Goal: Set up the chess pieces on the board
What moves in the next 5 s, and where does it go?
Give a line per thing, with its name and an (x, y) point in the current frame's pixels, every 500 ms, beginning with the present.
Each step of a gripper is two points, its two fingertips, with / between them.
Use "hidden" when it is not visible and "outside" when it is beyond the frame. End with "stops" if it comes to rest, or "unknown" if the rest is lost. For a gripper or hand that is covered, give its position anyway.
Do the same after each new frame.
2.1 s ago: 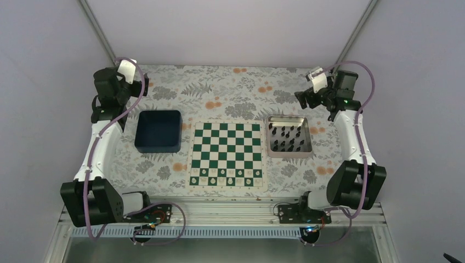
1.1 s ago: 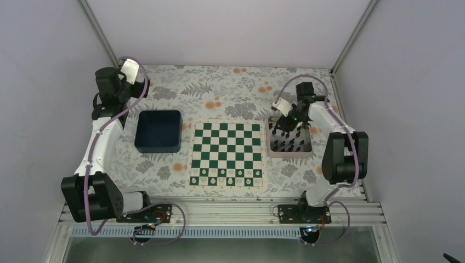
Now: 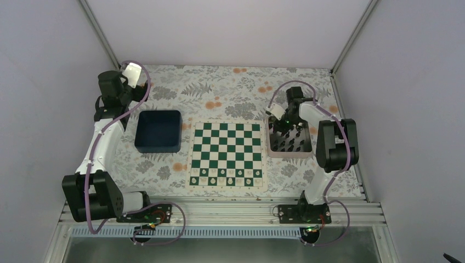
black chess piece: (274, 131) (277, 123) hidden (222, 119) (223, 124) stops
robot's left gripper: (122, 72)/(147, 82) (122, 74)/(147, 84) (123, 76)/(148, 85) (124, 80)/(148, 89) (125, 82)/(149, 91) (125, 84)/(149, 93) (125, 84)/(149, 93) (126, 84)/(149, 93) stops
robot's right gripper: (275, 129)/(276, 127) (276, 121)/(277, 120) (235, 105)/(236, 104) (220, 119)/(221, 118) (223, 123)/(223, 122) (223, 124)/(223, 123) (223, 126)/(224, 124) (231, 124)/(234, 117) (282, 118)/(288, 111) (279, 132)/(282, 127) (274, 132)/(276, 126)

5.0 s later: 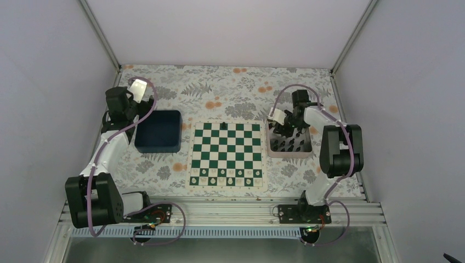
black chess piece: (270, 126) (270, 126) (270, 126) (270, 126) (270, 126) (271, 125) (271, 117) (246, 117) (247, 124) stops
robot's right gripper: (275, 132)/(276, 126) (273, 128)/(275, 123) (272, 127)/(273, 122) (270, 127)/(271, 122) (269, 126)/(270, 121) (271, 124)/(271, 123) (272, 112)/(272, 111) (244, 118)/(244, 117) (245, 124)/(246, 123) (245, 127)/(246, 124) (251, 121)/(253, 115)

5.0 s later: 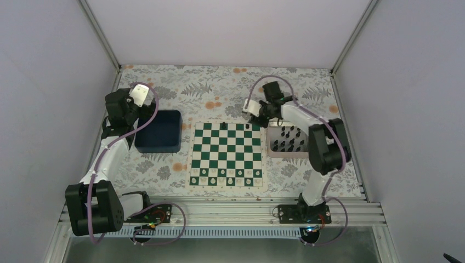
black chess piece: (288, 135) (288, 135) (288, 135) (288, 135) (288, 135) (288, 135) (288, 134) (289, 123) (247, 107) (219, 112) (209, 121)
robot's right gripper: (250, 121)/(252, 115) (289, 116)/(293, 110) (287, 128)/(290, 124) (287, 134)/(290, 130) (288, 134)/(291, 130) (287, 136)/(290, 133) (288, 134)/(289, 132) (289, 124)/(290, 123) (249, 104)/(249, 103) (211, 115)/(211, 113) (210, 123)/(210, 121)

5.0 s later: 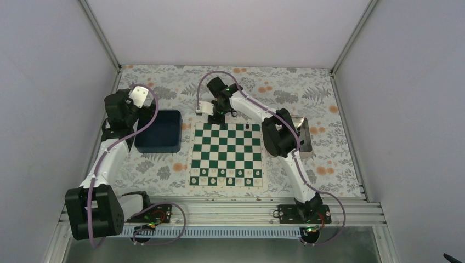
robot's right gripper: (210, 123)/(210, 121) (208, 125)/(208, 123) (208, 127)/(208, 124) (210, 123)/(211, 115) (280, 104)/(284, 97) (294, 134)/(298, 129) (300, 134)/(303, 131) stops

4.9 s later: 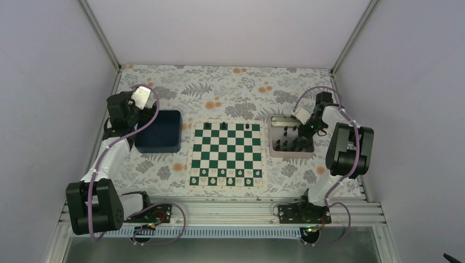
black chess piece: (300, 134) (300, 134) (300, 134) hidden hidden (197, 125) stops
robot's right gripper: (300, 134)/(303, 131) (301, 133)/(303, 131) (302, 130)/(303, 129) (274, 101)/(275, 100) (216, 105)/(216, 104) (198, 125)/(198, 123) (199, 123)/(199, 122) (199, 124)/(199, 122) (199, 124)/(199, 123) (199, 127)/(199, 121) (201, 119)/(203, 110)

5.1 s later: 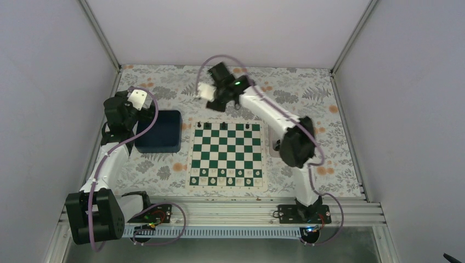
black chess piece: hidden (285, 144) (285, 144) (285, 144) (285, 144) (286, 140) (281, 129) (264, 116) (258, 122) (256, 125) (256, 126)
robot's right gripper: (210, 106)/(212, 96) (289, 111)/(296, 104) (289, 137)/(294, 131) (286, 145)/(290, 140) (285, 144)/(289, 140) (286, 141)/(287, 139) (287, 127)/(288, 127) (261, 116)/(261, 115) (257, 121)/(258, 120) (255, 125)/(256, 124) (255, 128)/(257, 125)

